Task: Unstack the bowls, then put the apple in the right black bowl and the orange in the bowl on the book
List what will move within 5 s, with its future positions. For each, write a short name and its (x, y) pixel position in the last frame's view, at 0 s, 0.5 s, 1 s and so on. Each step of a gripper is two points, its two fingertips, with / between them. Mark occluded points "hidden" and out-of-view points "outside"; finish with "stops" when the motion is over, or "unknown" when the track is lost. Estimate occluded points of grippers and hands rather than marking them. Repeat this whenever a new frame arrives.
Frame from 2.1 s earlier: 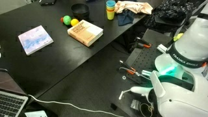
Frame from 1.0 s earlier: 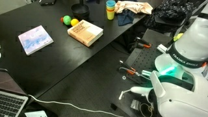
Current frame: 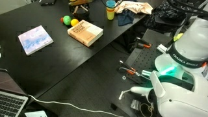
black bowl: (80, 10) (80, 10) (80, 10) (80, 10) (81, 10) (83, 9) (84, 8) (81, 6) (77, 8) (78, 14) (79, 19)
gripper: (86, 14)/(76, 16) (77, 6)/(68, 10) (77, 8)/(69, 13) (81, 10)/(74, 15) (78, 11)/(74, 13) (76, 11)/(76, 11) (77, 11)/(76, 11) (74, 7)/(73, 7) (67, 9)/(67, 9) (71, 19)/(70, 19) (73, 25)/(71, 26)

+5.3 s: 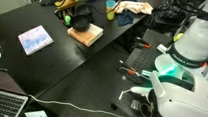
black bowl: (84, 11) (84, 11) (84, 11) (84, 11) (85, 11) (85, 11) (86, 9) (85, 8) (84, 5) (81, 2) (86, 1)
gripper: (72, 20)/(66, 23) (74, 4)/(63, 9) (78, 5)/(70, 10) (79, 6)/(71, 11) (81, 7)/(74, 12) (80, 9)/(76, 12) (79, 11)/(79, 12) (79, 11)/(78, 11) (76, 6)/(75, 6) (73, 1)/(72, 1) outside

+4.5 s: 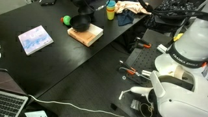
black bowl: (81, 1) (86, 1) (93, 6) (101, 13) (104, 17) (105, 18) (105, 19) stops
gripper: (73, 0)/(72, 1) outside (83, 2)/(83, 2) (91, 10)/(91, 11) (94, 17)/(94, 17) (95, 17)/(94, 17) (95, 17)/(95, 17) (95, 19)/(95, 19) (96, 17)/(89, 17) (91, 8)/(81, 10) (84, 4)/(73, 7)

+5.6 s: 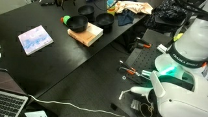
green apple: (67, 20) (67, 20) (67, 20) (67, 20) (68, 17) (70, 10) (79, 3) (85, 6) (87, 8) (87, 10) (88, 11)
gripper: (74, 5)/(64, 9) (71, 12)/(63, 17) (72, 16)/(65, 21) (72, 18)/(66, 23) (72, 16)/(66, 21) (73, 6)/(67, 11) outside/(78, 4) (89, 4)/(84, 9) (91, 6)/(85, 12) (83, 3)/(76, 9) (72, 7)/(64, 12)

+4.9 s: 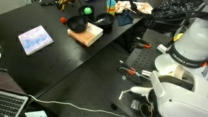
orange: hidden hidden hidden hidden hidden hidden hidden hidden (65, 8) (64, 5) (70, 9)
gripper: (73, 7)/(65, 11) (70, 13)/(61, 17) (70, 17)/(62, 21) (72, 18)/(64, 22) (74, 19)/(67, 23) (75, 18)/(69, 24) (79, 22)/(73, 28) (77, 22)/(72, 27) (71, 11)/(65, 16) (68, 1)/(61, 6) (76, 8)/(69, 13)

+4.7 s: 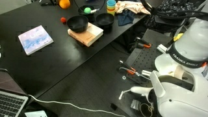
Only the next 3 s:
orange: (64, 3) (73, 12) (80, 19) (79, 22) (76, 24) stops
gripper: (70, 2)/(63, 8) (79, 11)/(71, 16) (86, 19)/(78, 23) (85, 21)/(76, 24) (84, 18)/(74, 20) (87, 9)/(76, 12) (90, 2)/(78, 6)

